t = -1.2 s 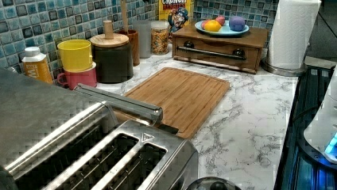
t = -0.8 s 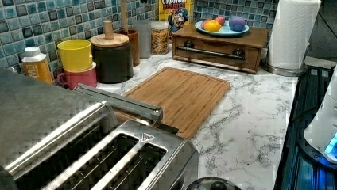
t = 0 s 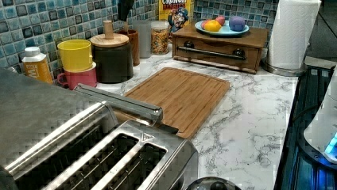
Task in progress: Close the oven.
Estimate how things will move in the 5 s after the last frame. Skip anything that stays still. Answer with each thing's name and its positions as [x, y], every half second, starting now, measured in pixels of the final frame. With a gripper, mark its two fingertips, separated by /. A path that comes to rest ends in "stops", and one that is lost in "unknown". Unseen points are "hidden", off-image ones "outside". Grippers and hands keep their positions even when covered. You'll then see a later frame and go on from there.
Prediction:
glass oven door with metal handle: [107, 119] [107, 119] [107, 119] [107, 119] [107, 119] [107, 119] [107, 119] [107, 119] [107, 119] [104, 114] [100, 109]
black robot gripper: [123, 22]/[130, 10] [130, 49]/[136, 38] [135, 78]/[141, 66] [135, 95]/[141, 83] [133, 102]/[138, 90] [127, 102]/[132, 91] [120, 99]/[123, 94] [121, 99]/[124, 95] [122, 99]/[124, 96] [117, 89]/[119, 86] [107, 81]/[109, 78]

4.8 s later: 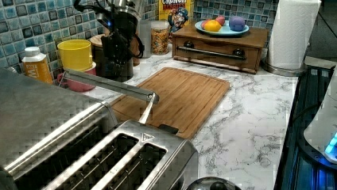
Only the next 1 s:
glass oven door with metal handle: [102, 111] [96, 107] [90, 105]
black robot gripper: [114, 83]/[116, 80] [96, 77]/[99, 74] [84, 76]/[87, 73]

